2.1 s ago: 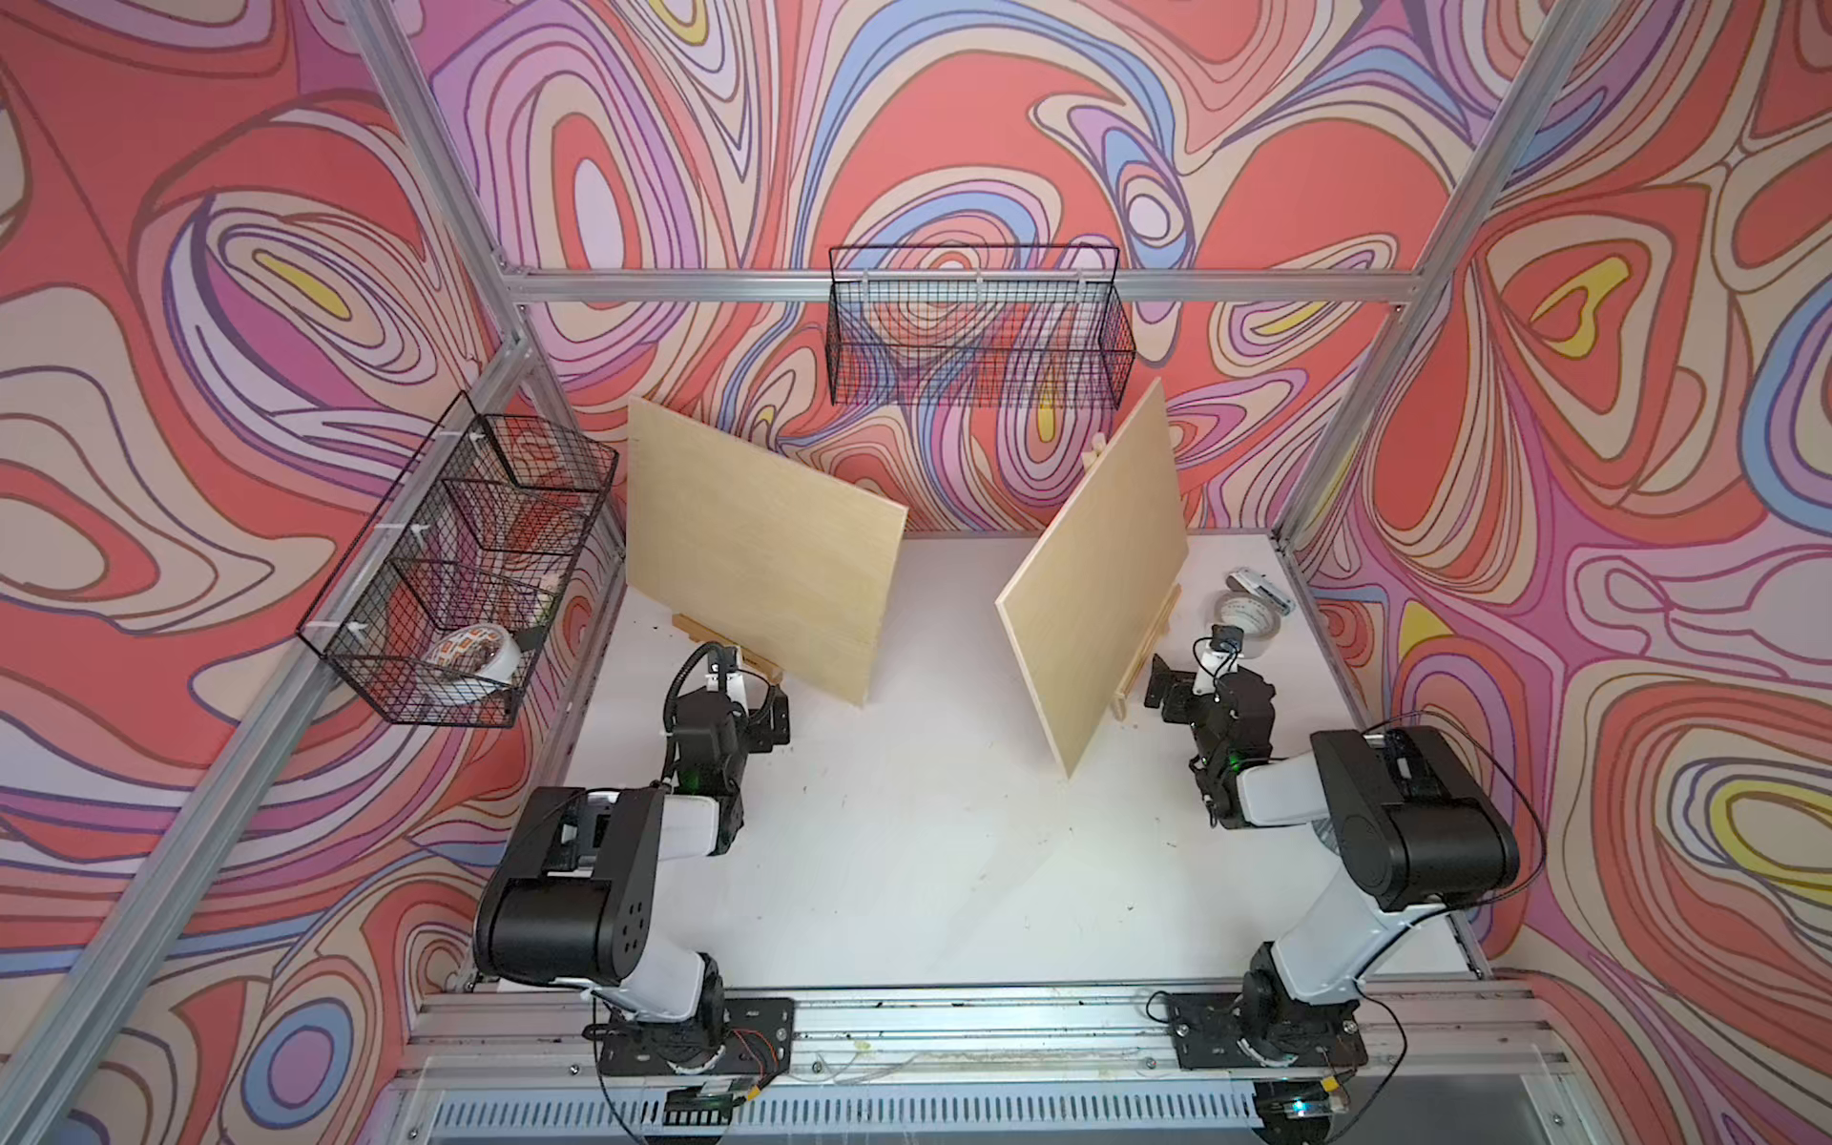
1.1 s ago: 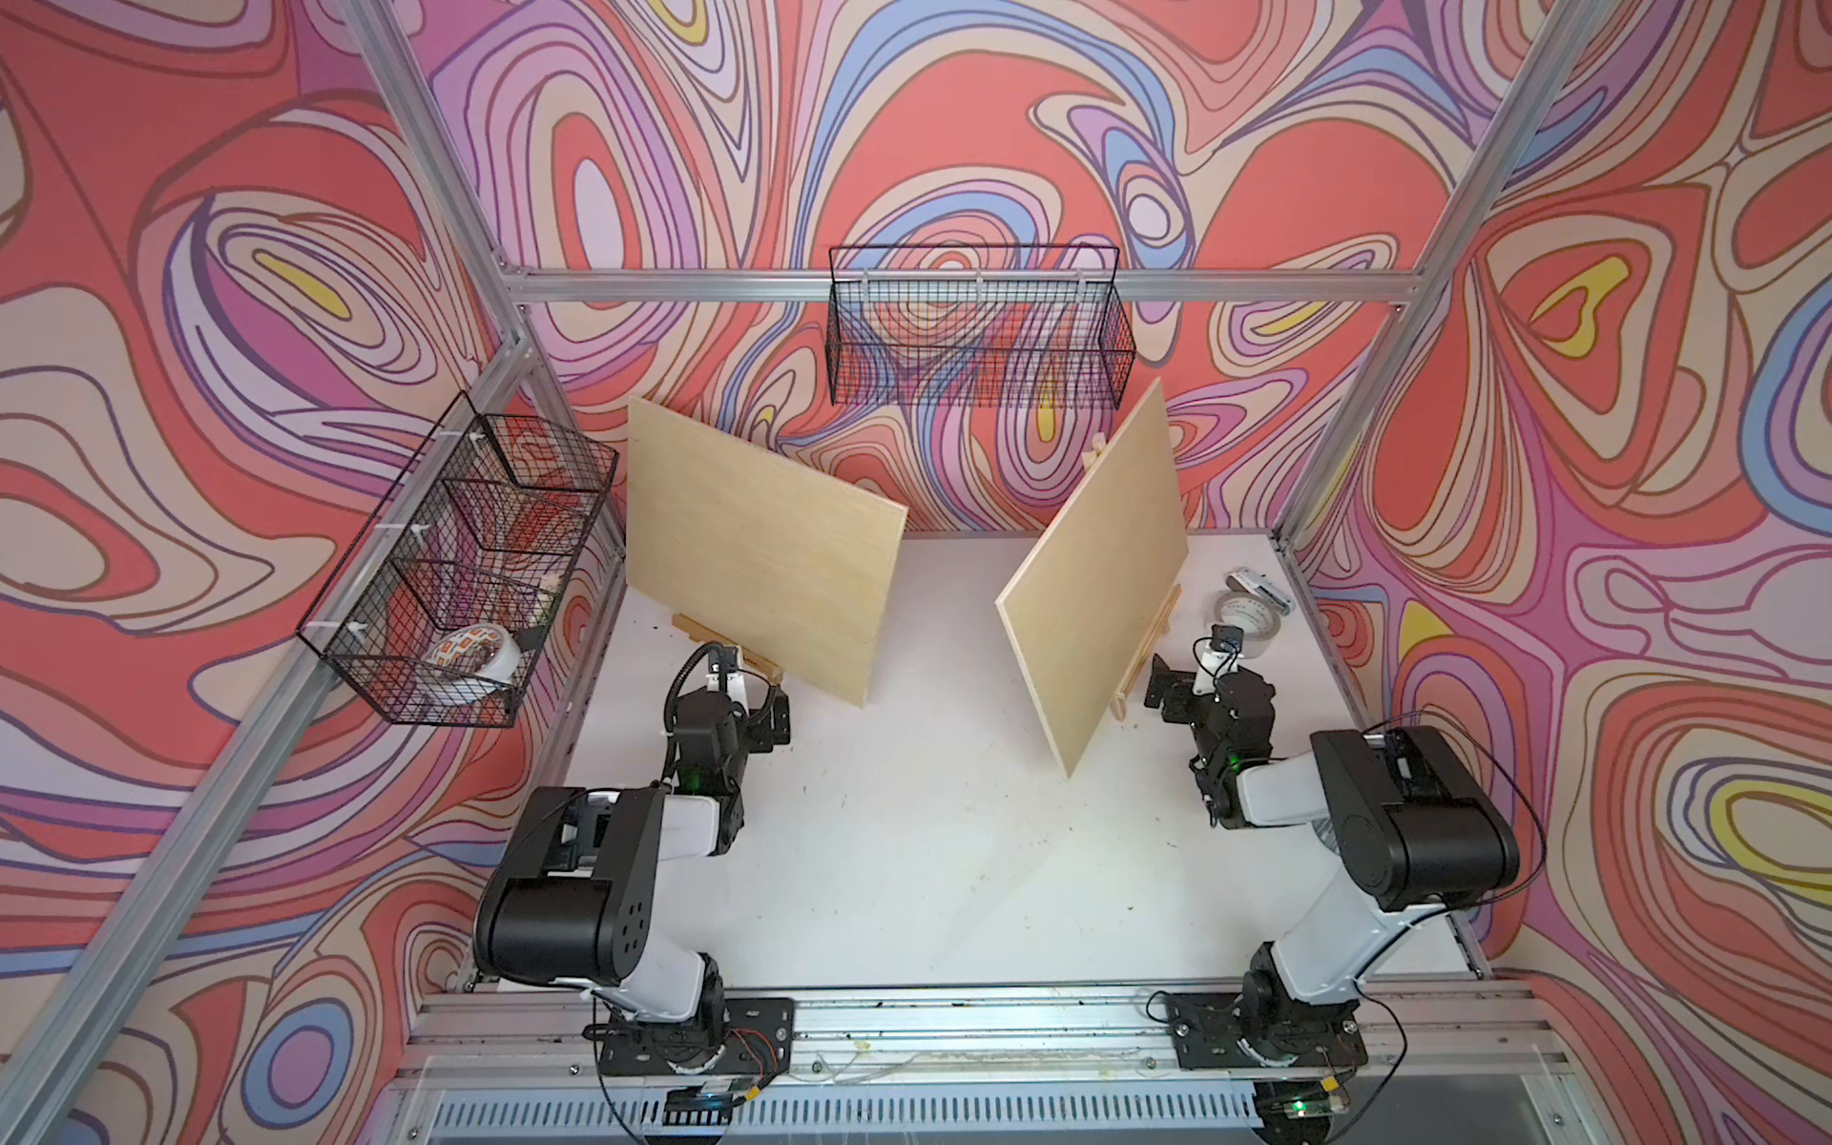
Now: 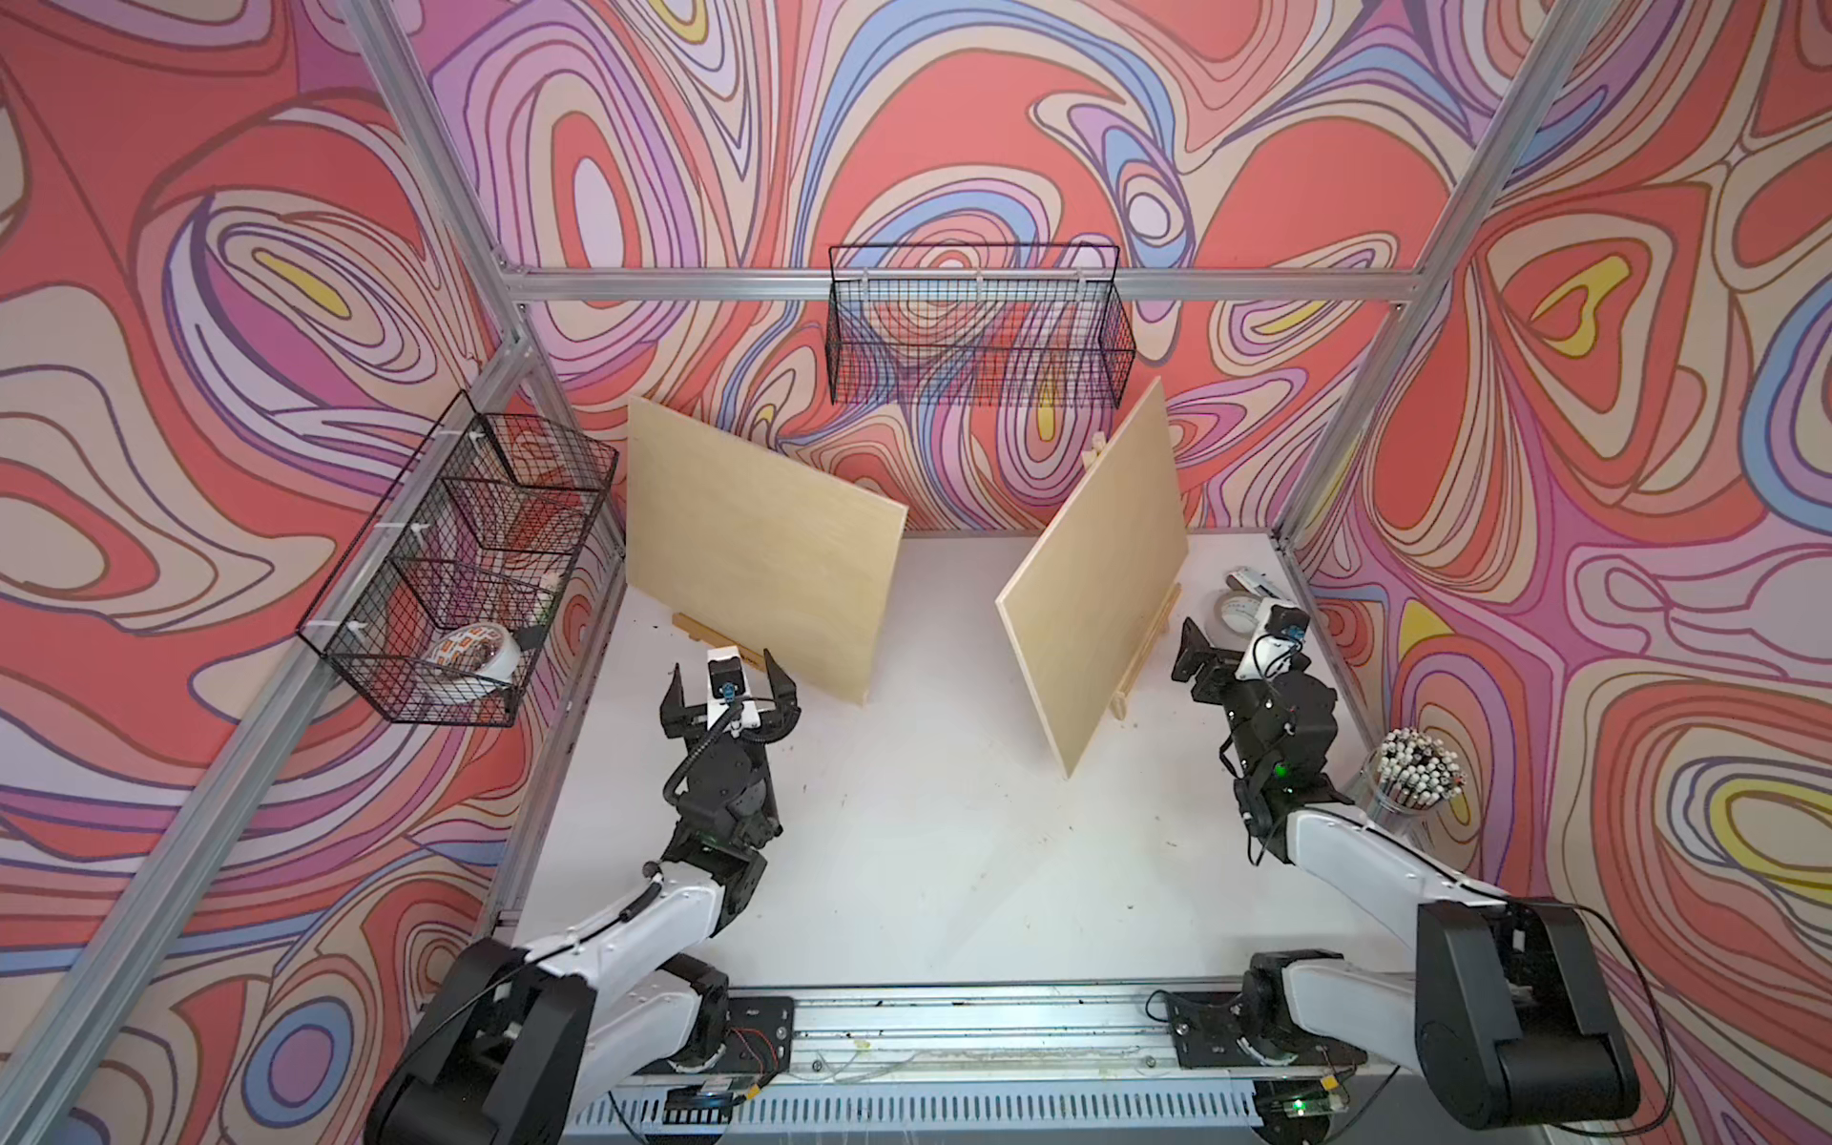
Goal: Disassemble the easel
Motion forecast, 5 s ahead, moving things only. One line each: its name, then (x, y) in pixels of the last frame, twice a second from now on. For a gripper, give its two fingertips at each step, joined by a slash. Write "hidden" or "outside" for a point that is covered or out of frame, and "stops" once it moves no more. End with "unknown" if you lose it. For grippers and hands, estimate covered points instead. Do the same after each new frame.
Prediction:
plywood board: (1102, 575) (1102, 575) (1102, 575) (1102, 575) (1102, 575) (1102, 575) (1102, 575) (1119, 578) (1129, 581) (1133, 580) (1146, 580)
robot's left gripper: (683, 664)/(766, 652) (793, 585)/(881, 614) (880, 634)/(947, 673) (923, 739)/(979, 768) (996, 685)/(1053, 699) (1023, 651)/(1065, 657) (1044, 641)/(1064, 645) (1045, 628)/(1054, 630) (1052, 627)/(1058, 629) (1059, 616)/(1065, 619) (1073, 579)/(1080, 582)
robot's right gripper: (1189, 622)/(1260, 633) (1231, 617)/(1285, 652) (1210, 599)/(1250, 630) (1165, 664)/(1204, 688) (1154, 671)/(1190, 692) (1153, 669)/(1188, 689) (1151, 671)/(1186, 690) (1149, 670)/(1183, 689) stops

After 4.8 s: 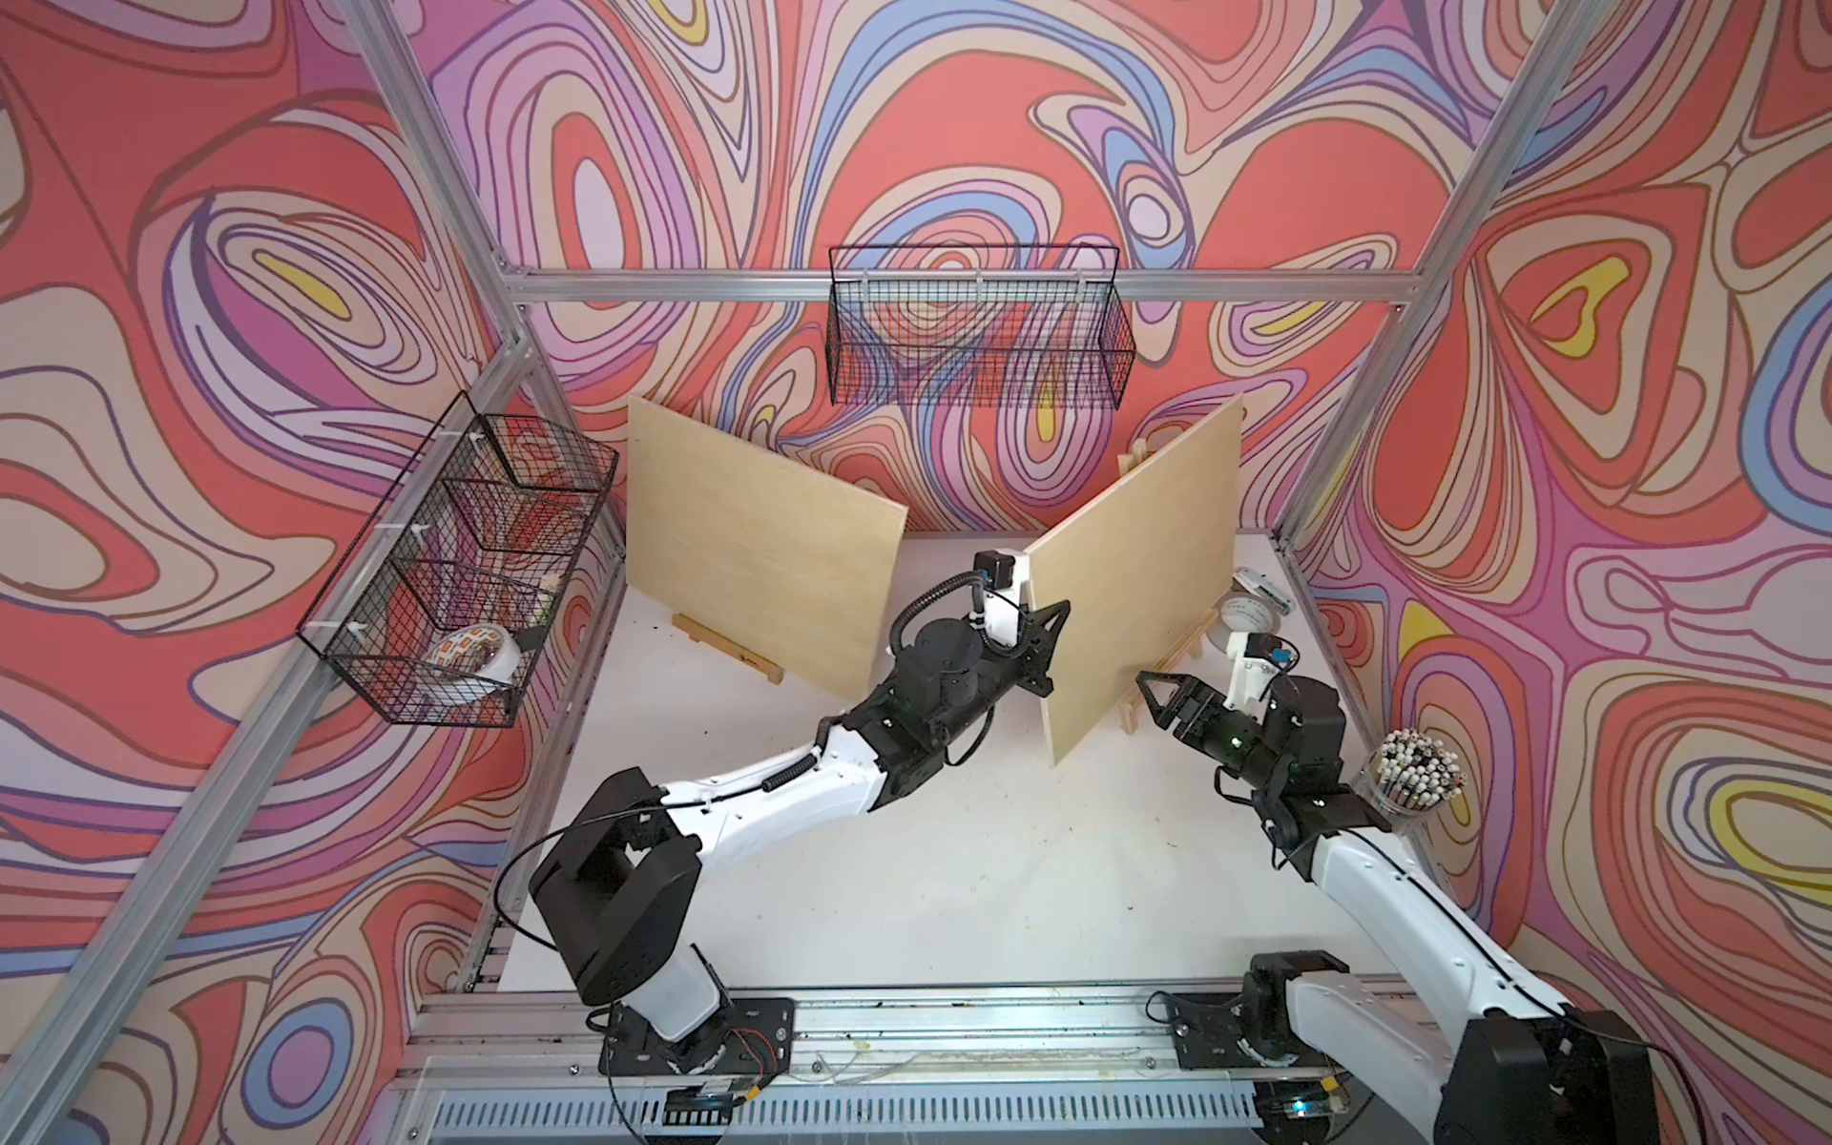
plywood board: (1139, 578) (1156, 580) (1161, 571) (1139, 552) (1021, 513) (886, 583) (870, 688) (869, 759) (890, 767) (942, 751) (981, 749)
small wooden easel: (1145, 598) (1142, 608) (1139, 613) (1139, 613) (1139, 613) (1139, 613) (1134, 606) (1119, 587) (1101, 562) stops
robot's left gripper: (1065, 602)/(1072, 604) (1092, 549)/(1099, 552) (1112, 527)/(1119, 530) (1101, 500)/(1108, 504) (913, 464)/(922, 467) (757, 553)/(765, 556) (753, 634)/(761, 636) (799, 671)/(807, 672) (827, 678)/(835, 679) (859, 649)/(865, 646) (877, 655)/(881, 651)
robot's right gripper: (1141, 676)/(1172, 694) (1139, 676)/(1169, 694) (1138, 676)/(1169, 694) (1138, 676)/(1169, 693) (1140, 679)/(1171, 697) (1140, 690)/(1160, 705) (1145, 682)/(1167, 697) (1134, 648)/(1157, 662) (1119, 613)/(1143, 627) (1135, 605)/(1161, 622) (1141, 656)/(1167, 675)

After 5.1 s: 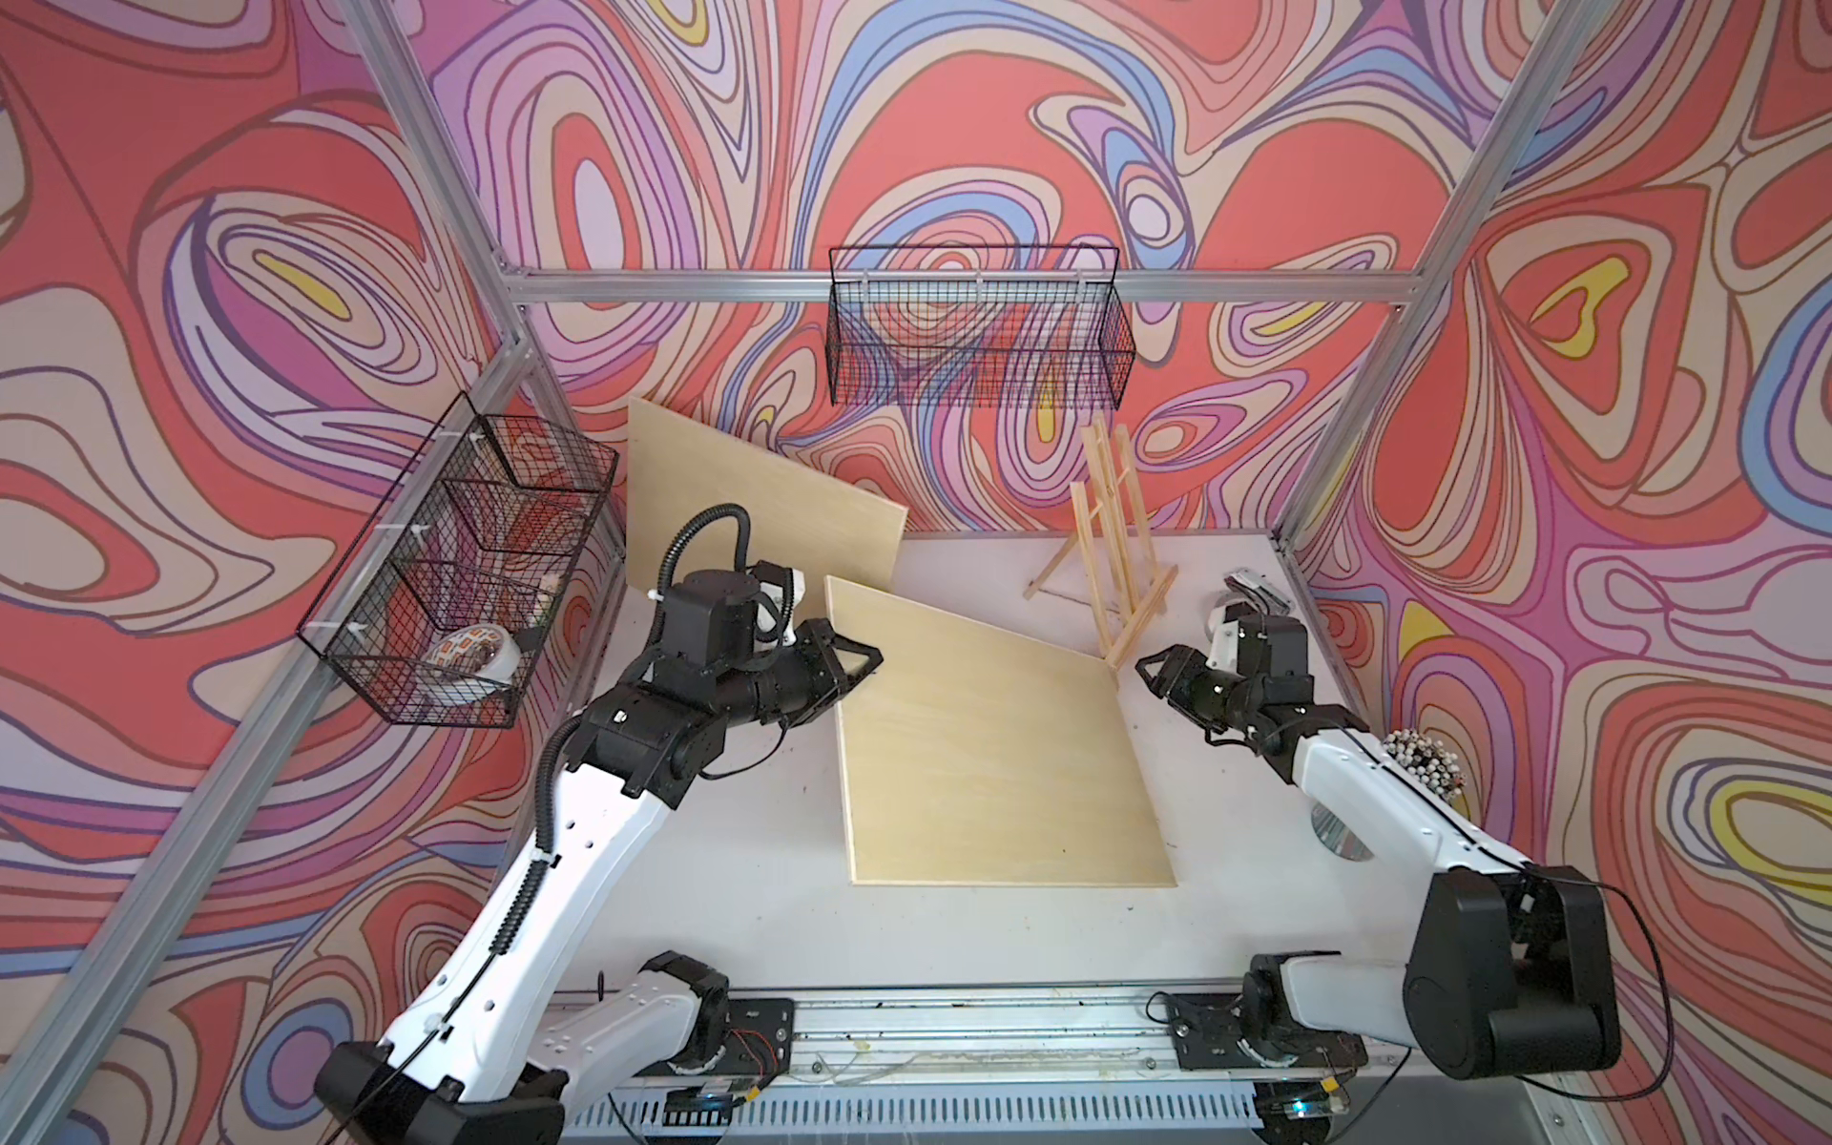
plywood board: (988, 750) (950, 794) (993, 810) (1025, 810) (1065, 810) (1119, 816) (1121, 833) stops
robot's left gripper: (874, 659)/(879, 655) (839, 708)/(843, 703) (866, 736)/(870, 732) (896, 743)/(899, 740) (935, 745)/(939, 742) (987, 754)/(990, 751) (990, 765)/(997, 759) (953, 800)/(970, 784) (949, 796)/(976, 774) (924, 798)/(965, 775) (959, 744)/(1025, 750)

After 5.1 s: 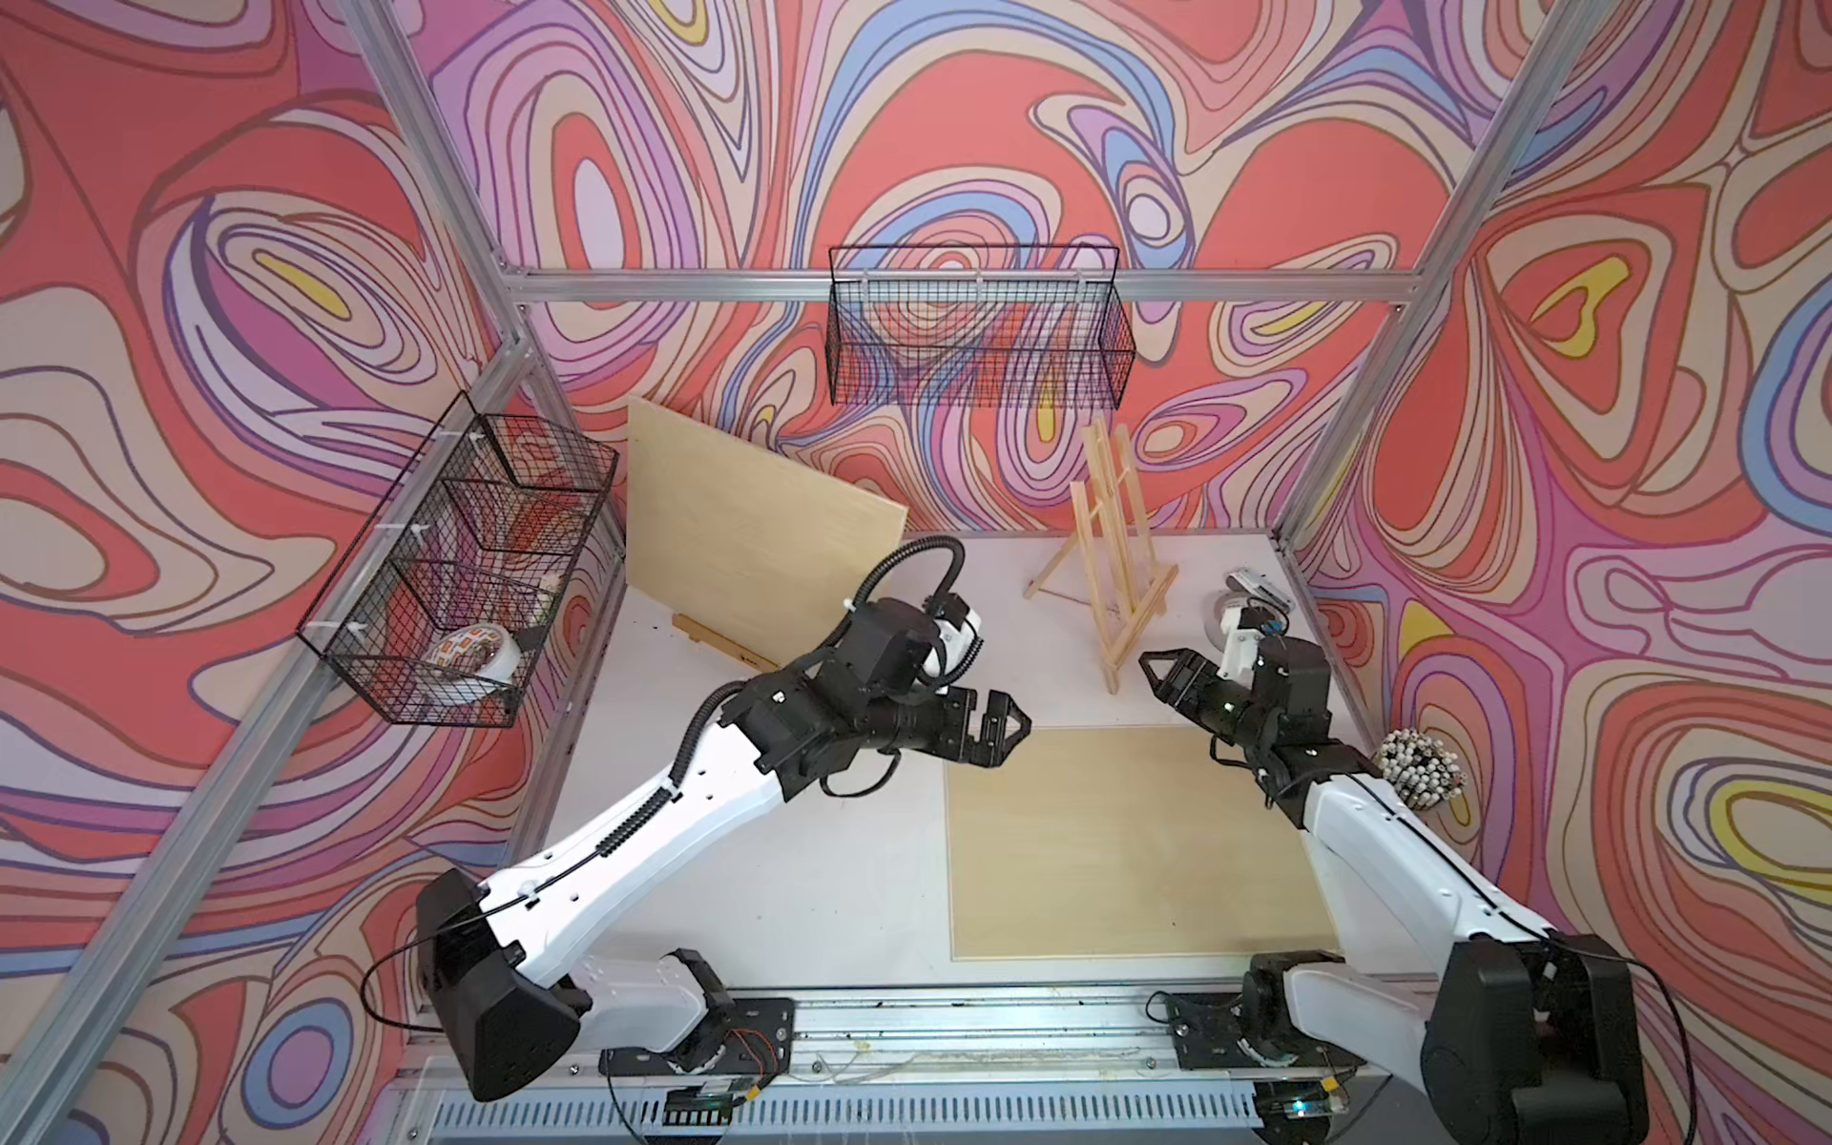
small wooden easel: (1113, 558) (1113, 558) (1113, 558) (1113, 558) (1113, 558) (1113, 558) (1113, 558) (1112, 559) (1102, 565) (1085, 570) (1068, 574)
robot's left gripper: (956, 710)/(1026, 726) (866, 690)/(942, 714) (841, 666)/(919, 682) (855, 672)/(930, 690) (874, 676)/(945, 696) (884, 679)/(953, 702) (887, 678)/(955, 703) (892, 678)/(959, 706) (895, 680)/(963, 708) (924, 695)/(982, 723) (960, 650)/(996, 663)
robot's right gripper: (1144, 657)/(1170, 675) (1085, 582)/(1112, 595) (1070, 541)/(1115, 561) (1067, 566)/(1110, 579) (1069, 571)/(1099, 577) (1087, 573)/(1101, 575) (1089, 574)/(1103, 576) (1099, 580)/(1113, 582) (1103, 583)/(1109, 583) (1098, 608)/(1106, 608) (1078, 611)/(1086, 611)

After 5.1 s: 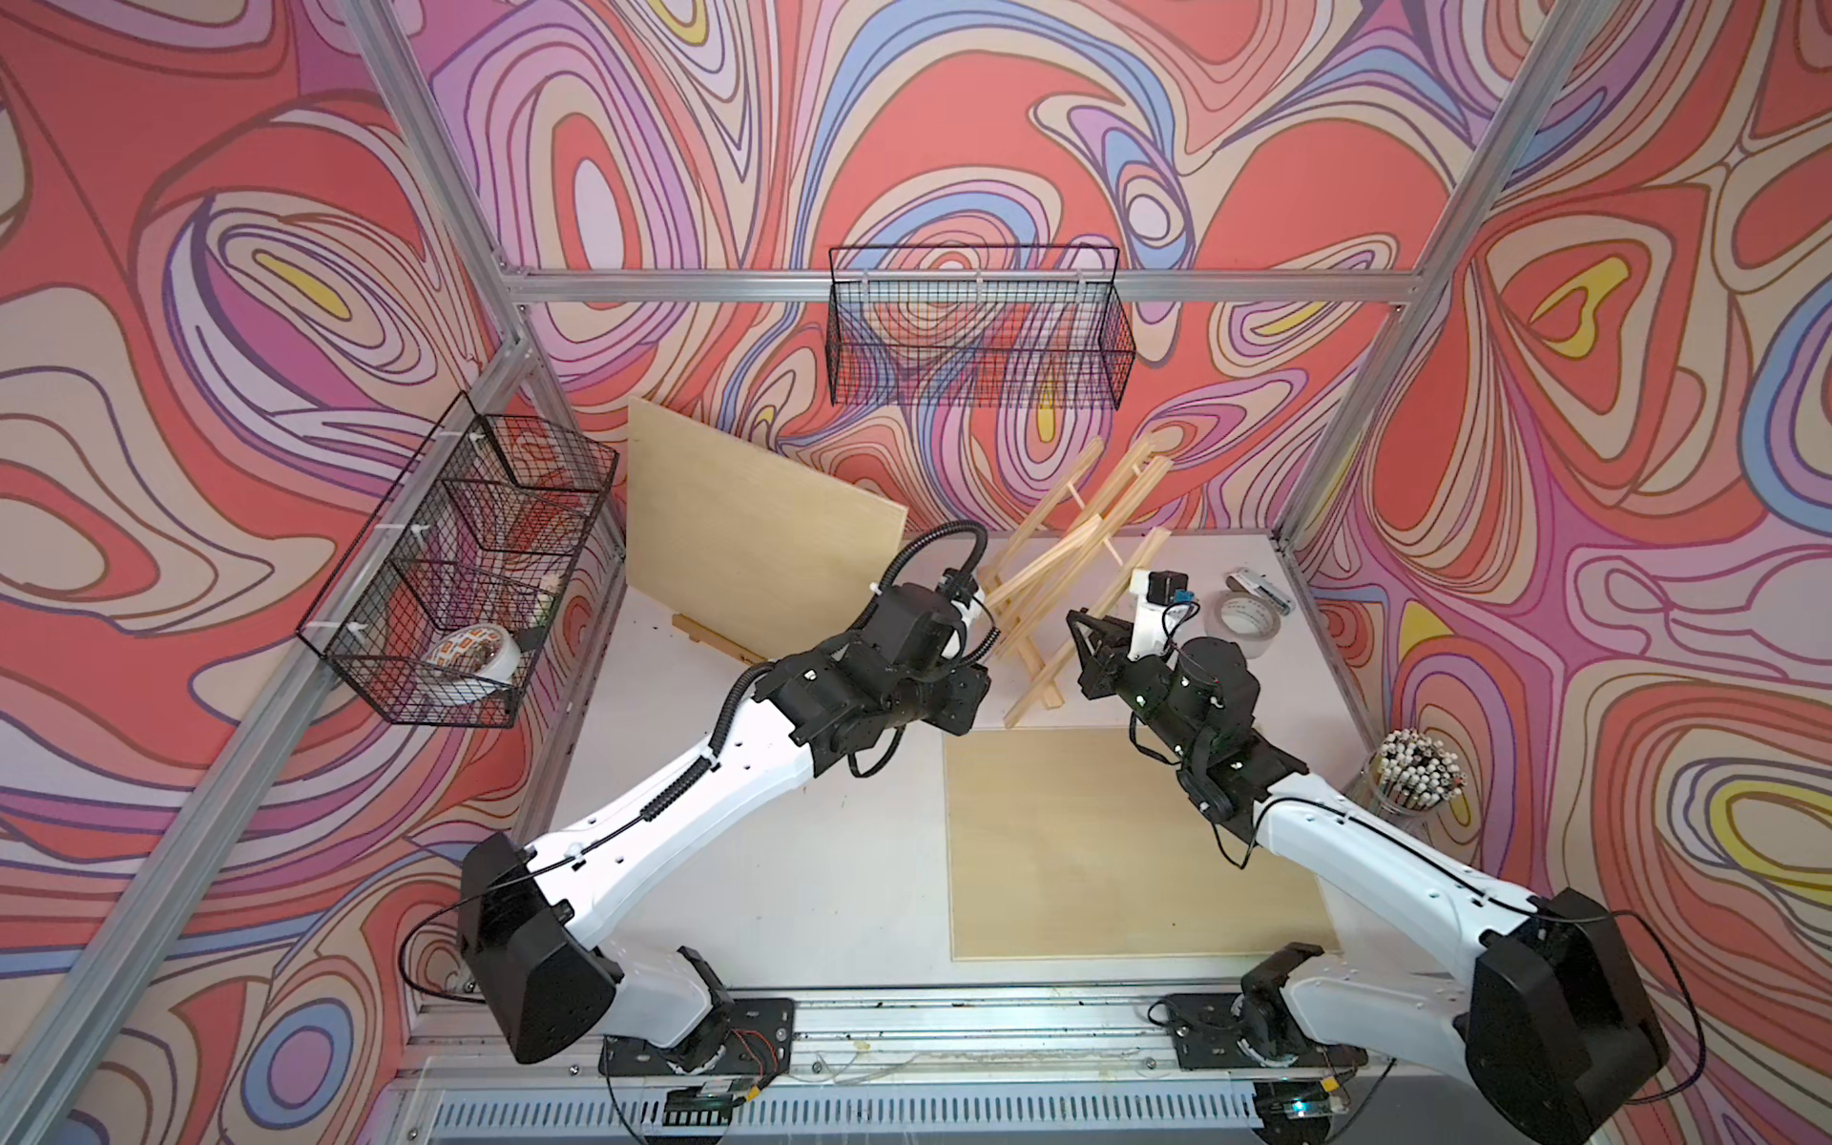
robot's left gripper: (954, 669)/(989, 683) (945, 668)/(970, 679) (943, 667)/(965, 676) (943, 665)/(961, 672) (948, 670)/(964, 675) (950, 676)/(968, 682) (945, 675)/(966, 681) (927, 673)/(947, 679) (929, 670)/(953, 675) (930, 652)/(953, 657) (941, 655)/(961, 659)

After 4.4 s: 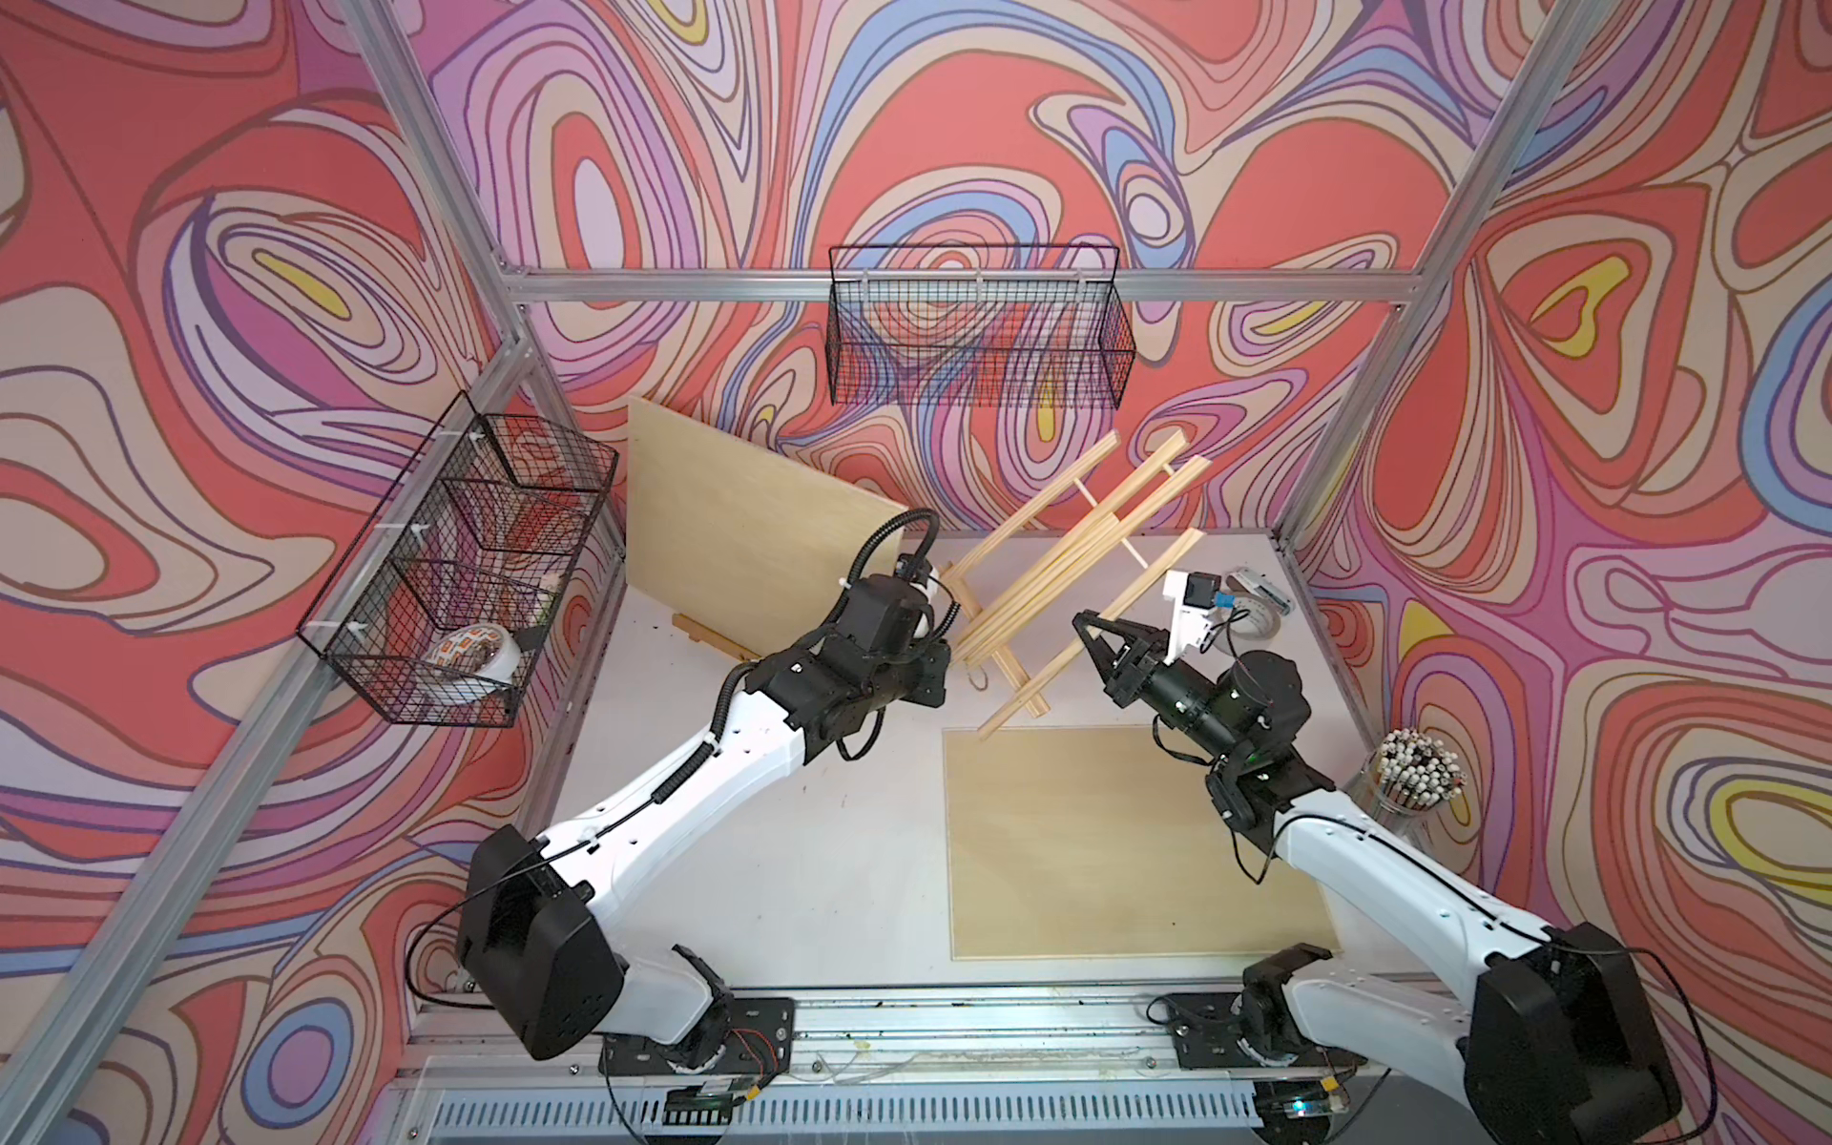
small wooden easel: (1071, 578) (1091, 570) (1111, 562) (1123, 556) (1087, 563) (1056, 568) (1059, 580) stops
robot's left gripper: (924, 650)/(950, 656) (942, 658)/(962, 662) (937, 656)/(963, 661) (909, 639)/(956, 649) (850, 627)/(914, 634) (823, 619)/(894, 622) (817, 617)/(889, 619) (817, 619)/(891, 621) (808, 621)/(887, 621) (769, 615)/(854, 610) (766, 615)/(852, 610)
robot's right gripper: (1077, 617)/(1081, 615) (1064, 623)/(1067, 622) (1077, 612)/(1081, 612) (1130, 586)/(1140, 585) (1090, 578)/(1098, 574) (1038, 583)/(1042, 578) (1045, 595)/(1048, 588) (1048, 618)/(1066, 596) (1046, 602)/(1083, 584) (1005, 585)/(1054, 574) (912, 588)/(938, 575)

